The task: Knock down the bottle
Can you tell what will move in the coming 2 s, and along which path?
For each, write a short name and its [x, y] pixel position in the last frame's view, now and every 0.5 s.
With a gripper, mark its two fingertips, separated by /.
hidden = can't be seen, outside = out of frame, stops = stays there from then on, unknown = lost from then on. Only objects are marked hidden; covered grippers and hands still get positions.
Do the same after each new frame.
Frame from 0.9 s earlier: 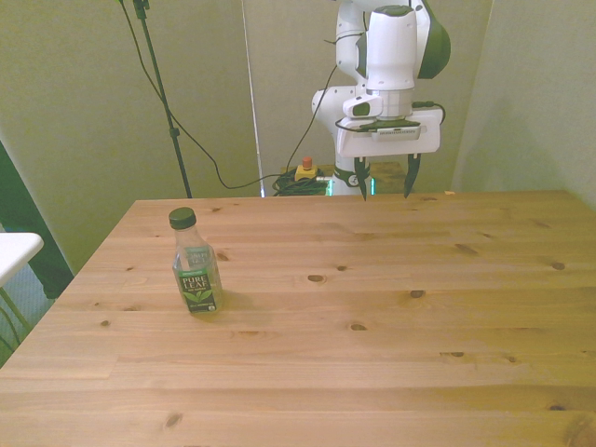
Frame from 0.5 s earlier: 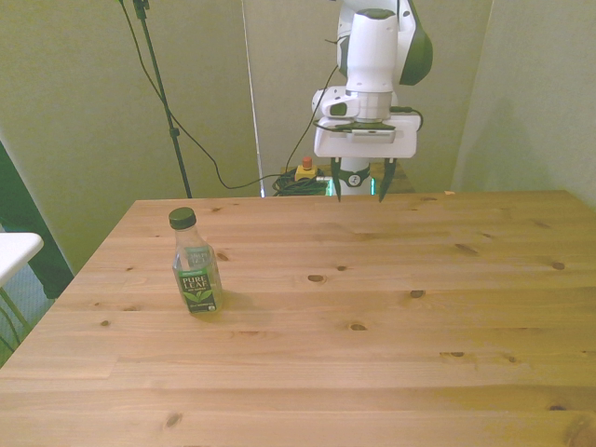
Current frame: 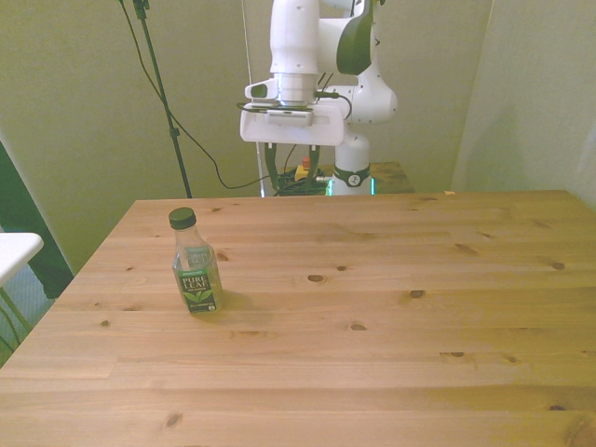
gripper: [277, 186]/[309, 188] [219, 187]/[236, 189] [193, 195]/[194, 195] [181, 211]/[181, 211] [182, 235]/[182, 235]

